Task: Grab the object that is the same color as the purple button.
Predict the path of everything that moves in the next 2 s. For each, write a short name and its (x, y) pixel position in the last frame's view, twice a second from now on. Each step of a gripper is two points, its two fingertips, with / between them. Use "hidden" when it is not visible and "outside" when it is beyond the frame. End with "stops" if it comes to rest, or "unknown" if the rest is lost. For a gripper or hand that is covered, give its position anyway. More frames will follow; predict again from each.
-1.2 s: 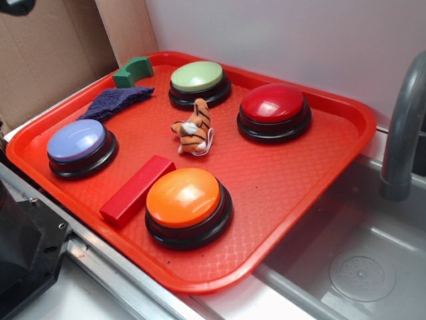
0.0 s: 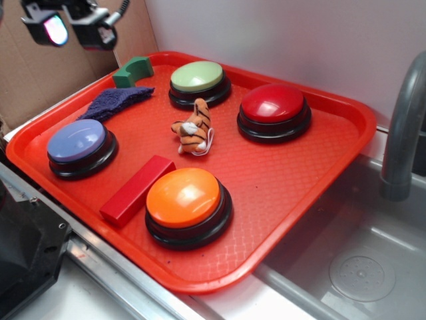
robot's right gripper: (64, 48)/(103, 51) (85, 80)/(122, 80) (85, 103)/(119, 103) (87, 113)/(120, 114) (91, 114)/(115, 114)

